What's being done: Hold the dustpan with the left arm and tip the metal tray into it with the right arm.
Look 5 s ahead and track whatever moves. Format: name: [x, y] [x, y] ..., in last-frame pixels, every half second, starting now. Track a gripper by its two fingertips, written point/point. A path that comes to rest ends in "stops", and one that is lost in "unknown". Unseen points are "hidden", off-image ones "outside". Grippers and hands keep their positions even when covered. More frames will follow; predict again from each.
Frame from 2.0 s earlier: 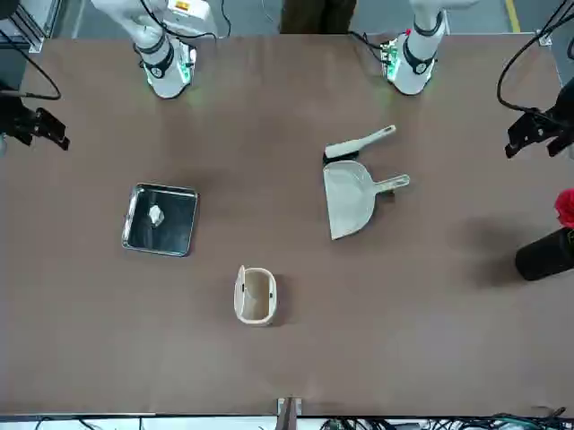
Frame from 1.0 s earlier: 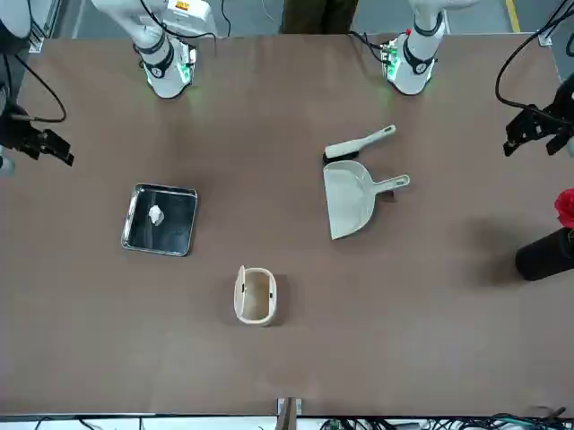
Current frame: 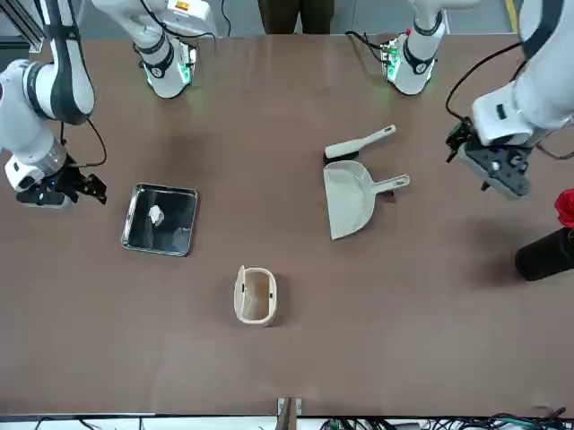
pale green dustpan: [354, 197] [354, 197] [354, 197] [354, 197] [354, 197] [354, 197] [354, 197] [354, 197] [349, 196] [341, 196] [333, 195]
left gripper: [104, 203]/[75, 202] [116, 214]/[89, 211] [124, 217]/[99, 215] [132, 219]/[111, 218] [135, 219]/[121, 222] [137, 219]/[130, 225] [136, 219]/[132, 225] [137, 221]/[135, 226] [136, 224]/[133, 227] [133, 225]/[131, 228] [130, 226]/[129, 229]
right gripper: [448, 161]/[483, 190] [432, 178]/[457, 202] [413, 192]/[429, 211] [403, 190]/[410, 212] [399, 188]/[403, 208] [395, 186]/[396, 204] [395, 186]/[396, 202] [395, 185]/[396, 196] [390, 185]/[391, 195] [382, 185]/[383, 196] [374, 185]/[375, 196]

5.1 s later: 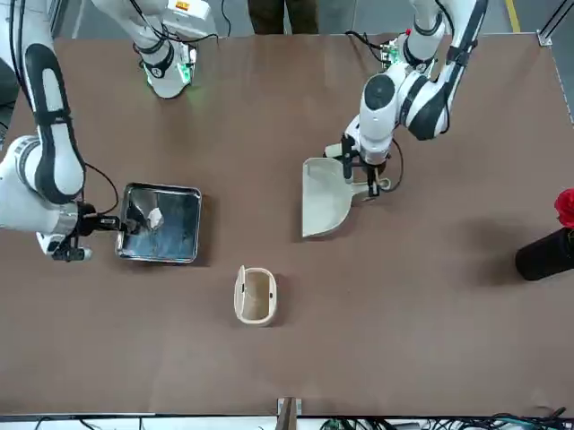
metal tray: [160, 223] [160, 216] [175, 209] [191, 200] [202, 191] [211, 185] [220, 180] [226, 180] [230, 183] [232, 187] [228, 188]
crumpled white paper: [155, 218] [157, 211] [178, 208] [209, 213] [237, 222] [242, 217] [248, 212] stops
pale green dustpan: [332, 194] [301, 196] [278, 201] [271, 205] stops
left gripper: [129, 226]/[128, 229] [126, 219]/[125, 223] [138, 210]/[137, 214] [155, 200]/[154, 203] [169, 188]/[168, 192] [184, 178]/[183, 182] [200, 169]/[198, 173] [209, 164]/[207, 168] [213, 163]/[210, 167] stops
right gripper: [372, 185]/[373, 196] [339, 184]/[340, 195] [313, 187]/[314, 198] [303, 188]/[305, 199] stops

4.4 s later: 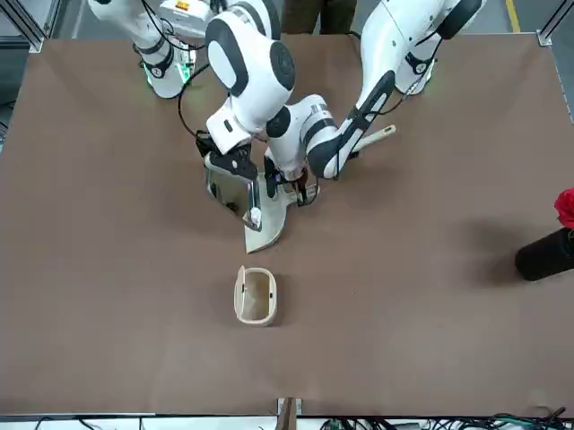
metal tray: [232, 186] [229, 188] [226, 189] [226, 183] [223, 180] [220, 179] [216, 178] [215, 180] [192, 181] [157, 188] [137, 195]
crumpled white paper: [256, 216] [251, 216] [247, 216] [246, 209] [249, 214] [253, 222] [257, 230] [265, 229] [279, 225] [305, 237] [329, 262]
pale green dustpan: [270, 209] [270, 209] [271, 209] [271, 209] [271, 210] [272, 210] [273, 210] [278, 208] [292, 203] [318, 213] [340, 236]
left gripper: [216, 162]/[213, 166] [214, 162]/[211, 165] [212, 161]/[209, 164] [212, 154]/[210, 157] [208, 153]/[206, 155] [203, 153]/[201, 156] [198, 153]/[196, 156] [196, 160]/[193, 164] [165, 164]/[163, 169] [117, 179]/[116, 184] [97, 192]/[96, 196]
right gripper: [302, 190]/[304, 201] [302, 190]/[304, 201] [302, 191]/[304, 202] [303, 191]/[305, 202] [304, 191]/[306, 202] [304, 190]/[307, 202] [305, 190]/[307, 202] [311, 186]/[315, 197] [327, 175]/[332, 186] [361, 180]/[366, 192] [388, 196]/[395, 208]

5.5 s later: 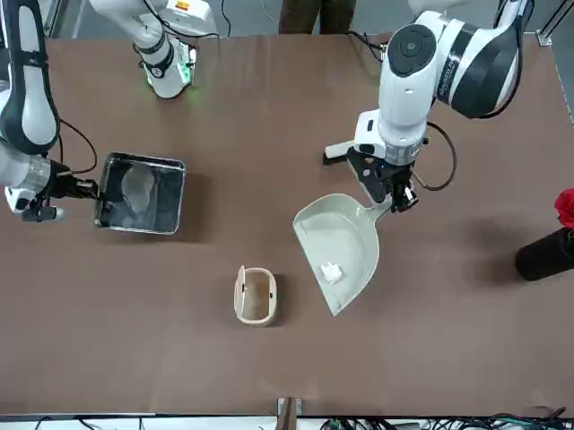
metal tray: [141, 193] [146, 198] [149, 204] [153, 210] [154, 212] stops
crumpled white paper: [332, 272] [323, 270] [306, 259] [289, 248] [282, 256] [277, 268] [274, 279] [267, 276] [267, 284] [269, 286] [259, 278]
pale green dustpan: [343, 245] [336, 247] [326, 256] [316, 264] [311, 272] [308, 279] [305, 286] [294, 283] [289, 291] [284, 292] [271, 282]
left gripper: [106, 194]/[105, 199] [116, 202]/[115, 205] [120, 206]/[119, 210] [125, 211]/[124, 214] [127, 212]/[126, 216] [128, 213]/[127, 218] [127, 213]/[125, 220] [110, 209]/[97, 215] [96, 212]/[78, 215] [82, 209]/[60, 210] [63, 195]/[33, 194]
right gripper: [397, 197]/[404, 210] [387, 199]/[395, 211] [372, 204]/[379, 217] [356, 209]/[364, 222] [349, 214]/[357, 226] [345, 218]/[352, 230] [342, 223]/[350, 235] [328, 223]/[337, 235] [321, 237]/[330, 249] [315, 242]/[324, 254] [304, 232]/[312, 245]

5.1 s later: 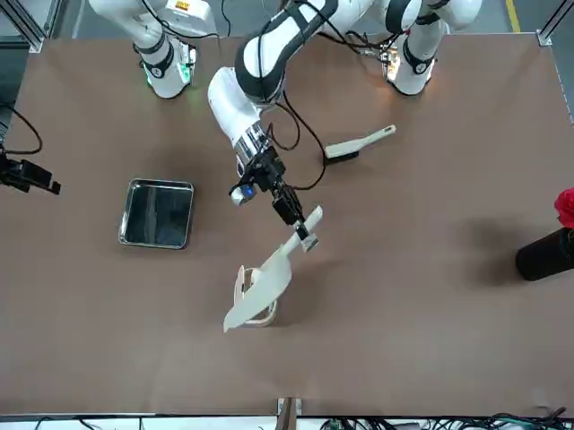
crumpled white paper: [257, 277] hidden hidden hidden [258, 290] stops
pale green dustpan: [268, 280] [271, 282] [283, 279] [303, 275] [325, 271] [332, 262] [339, 246] [356, 232] [356, 216] [358, 207] [359, 207]
left gripper: [59, 193]/[28, 191] [56, 195]/[22, 194] [60, 190]/[22, 190] [65, 180]/[25, 180] [69, 170]/[29, 169] [68, 163]/[28, 163] stops
right gripper: [301, 230]/[309, 243] [304, 229]/[312, 242] [315, 225]/[324, 237] [337, 225]/[345, 237] [368, 234]/[373, 247] [384, 240]/[386, 254] [390, 235]/[392, 250] [406, 228]/[407, 243] [401, 214]/[402, 228] [403, 199]/[404, 212] [403, 193]/[406, 206]

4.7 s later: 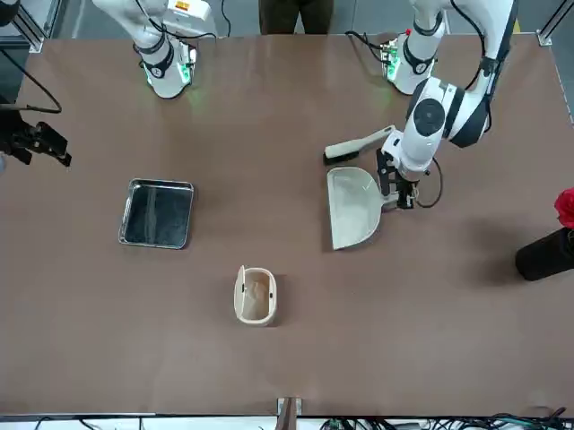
left gripper: [69, 166]/[30, 164] [69, 166]/[30, 164] [68, 167]/[28, 165] [67, 168]/[27, 166] [68, 168]/[28, 166] [70, 168]/[30, 166] [73, 166]/[33, 165] [77, 164]/[37, 164] [81, 162]/[41, 162] [83, 159]/[44, 160] [82, 152]/[42, 154]
right gripper: [404, 195]/[406, 208] [402, 191]/[406, 204] [401, 182]/[407, 195] [399, 177]/[408, 190] [401, 175]/[412, 190] [410, 171]/[422, 190] [429, 167]/[450, 184] [465, 163]/[507, 170] [497, 149]/[543, 154] [521, 138]/[569, 141] [515, 137]/[560, 140]

